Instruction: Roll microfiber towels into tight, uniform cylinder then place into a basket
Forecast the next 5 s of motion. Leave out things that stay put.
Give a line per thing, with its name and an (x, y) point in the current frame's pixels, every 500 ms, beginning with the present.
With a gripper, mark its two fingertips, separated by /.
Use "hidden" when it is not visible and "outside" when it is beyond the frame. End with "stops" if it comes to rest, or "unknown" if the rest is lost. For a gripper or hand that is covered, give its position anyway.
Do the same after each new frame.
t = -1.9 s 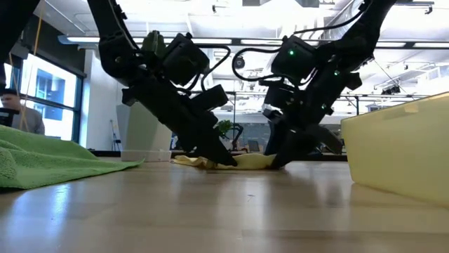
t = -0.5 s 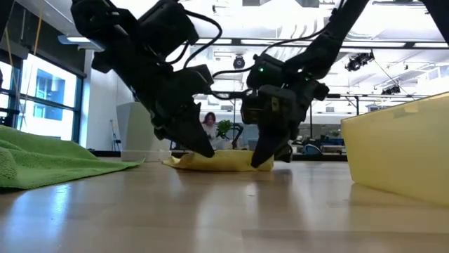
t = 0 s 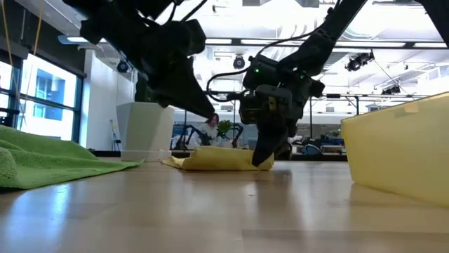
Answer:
yellow microfiber towel: (223, 159) (221, 159) (220, 160) (226, 158) (226, 157) (222, 160) (218, 161) (214, 162) (217, 161) (224, 157) (230, 157)
robot's left gripper: (213, 100)/(215, 97) (211, 134)/(214, 136) (202, 155)/(206, 156) (204, 156)/(204, 156) (208, 154)/(208, 154) (207, 156)/(207, 156) (207, 156)/(207, 156) (207, 147)/(207, 147) (194, 153)/(197, 142) (199, 99)/(199, 95) (218, 127)/(219, 134)
robot's right gripper: (255, 164)/(255, 164) (252, 162)/(252, 162) (251, 162)/(251, 162) (268, 141)/(264, 146) (271, 140)/(260, 138) (273, 157)/(263, 155) (268, 164)/(255, 159) (269, 176)/(257, 171) (264, 176)/(263, 176) (270, 164)/(270, 165) (265, 158)/(265, 158)

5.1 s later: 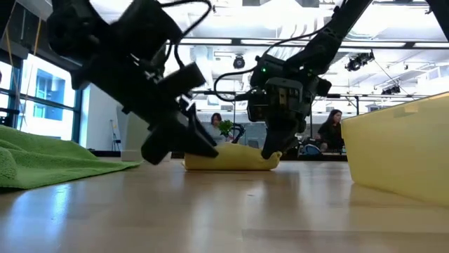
yellow microfiber towel: (231, 157) (227, 162) (239, 159) (227, 157) (227, 157) (226, 157) (225, 158) (222, 159) (220, 160) (221, 158) (226, 153)
robot's left gripper: (218, 134)/(219, 141) (205, 158)/(207, 159) (214, 158)/(214, 158) (211, 154)/(211, 153) (207, 158)/(207, 158) (207, 158)/(208, 158) (208, 157)/(208, 156) (209, 156)/(209, 156) (209, 154)/(210, 154) (195, 155)/(199, 147) (201, 115)/(201, 110)
robot's right gripper: (265, 158)/(265, 158) (263, 157)/(263, 159) (273, 125)/(263, 127) (258, 133)/(250, 132) (276, 153)/(271, 153) (295, 131)/(290, 132) (280, 121)/(274, 121) (268, 151)/(259, 145) (259, 170)/(252, 163) (263, 174)/(262, 174) (267, 164)/(267, 164)

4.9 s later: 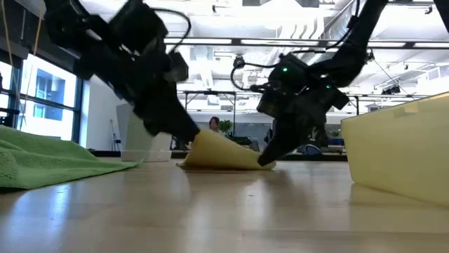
yellow microfiber towel: (224, 153) (232, 155) (229, 159) (233, 159) (234, 158) (233, 157) (231, 157) (231, 158) stops
robot's left gripper: (199, 122)/(200, 116) (206, 108)/(204, 110) (208, 142)/(208, 150) (201, 164)/(203, 163) (203, 165)/(204, 163) (203, 165)/(204, 163) (207, 139)/(208, 137) (199, 133)/(199, 131) (217, 105)/(217, 104) (204, 143)/(205, 144) (201, 162)/(202, 162)
robot's right gripper: (266, 169)/(266, 169) (262, 163)/(262, 163) (262, 168)/(262, 168) (263, 151)/(260, 156) (278, 157)/(267, 154) (269, 157)/(262, 153) (266, 152)/(266, 152) (269, 155)/(269, 155) (269, 166)/(269, 166) (266, 163)/(266, 163) (266, 158)/(263, 161)

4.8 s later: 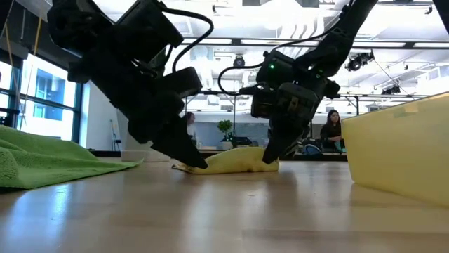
yellow microfiber towel: (231, 161) (230, 160) (228, 159) (228, 159) (229, 158) (229, 159) (227, 160) (222, 160) (219, 161) (220, 161) (223, 161)
robot's left gripper: (202, 158)/(204, 159) (202, 165)/(202, 165) (205, 163)/(205, 163) (205, 163)/(205, 163) (205, 163)/(205, 163) (205, 163)/(205, 163) (207, 162)/(207, 162) (208, 161)/(208, 161) (208, 161)/(208, 161) (210, 158)/(210, 158) (199, 143)/(200, 141)
robot's right gripper: (265, 162)/(265, 163) (266, 133)/(260, 134) (263, 138)/(254, 134) (270, 144)/(259, 139) (268, 142)/(257, 136) (264, 133)/(256, 129) (262, 153)/(255, 147) (263, 170)/(252, 162) (258, 169)/(247, 159) (257, 180)/(255, 178) (260, 181)/(260, 181)

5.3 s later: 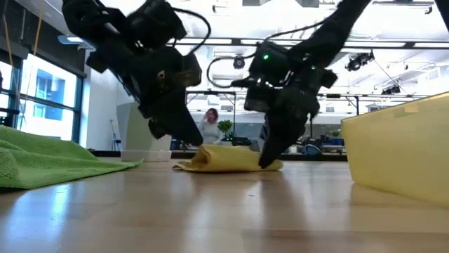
yellow microfiber towel: (231, 159) (242, 154) (240, 157) (239, 161) (239, 159) (239, 160) (235, 161) (232, 161) (239, 155) (243, 153) (243, 156)
robot's left gripper: (202, 128)/(203, 125) (215, 105)/(215, 105) (216, 125)/(217, 127) (210, 156)/(212, 157) (208, 163)/(209, 161) (207, 163)/(208, 163) (208, 162)/(208, 162) (204, 148)/(205, 146) (199, 125)/(198, 121) (216, 121)/(217, 124) (217, 138)/(219, 143)
robot's right gripper: (271, 175)/(271, 175) (266, 149)/(266, 149) (265, 167)/(265, 167) (262, 164)/(262, 166) (271, 125)/(264, 128) (280, 151)/(268, 148) (270, 166)/(255, 158) (265, 170)/(263, 169) (271, 162)/(271, 162) (269, 156)/(269, 156) (268, 169)/(268, 169)

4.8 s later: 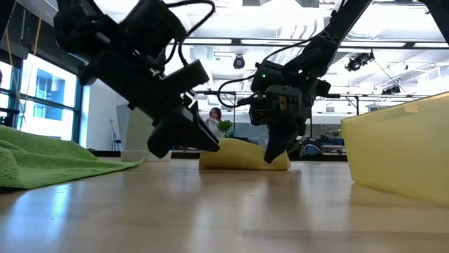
robot's left gripper: (220, 131)/(221, 136) (215, 145)/(217, 148) (226, 125)/(228, 129) (211, 153)/(213, 154) (208, 162)/(213, 159) (208, 162)/(214, 157) (212, 160)/(220, 153) (218, 144)/(221, 138) (214, 123)/(215, 117) (236, 114)/(236, 118) (233, 141)/(233, 149)
robot's right gripper: (270, 168)/(270, 168) (268, 170)/(268, 170) (269, 170)/(269, 170) (268, 169)/(268, 170) (273, 131)/(264, 135) (265, 146)/(258, 140) (275, 167)/(268, 162) (274, 171)/(271, 169) (274, 171)/(274, 171) (280, 160)/(280, 160) (282, 160)/(282, 160)

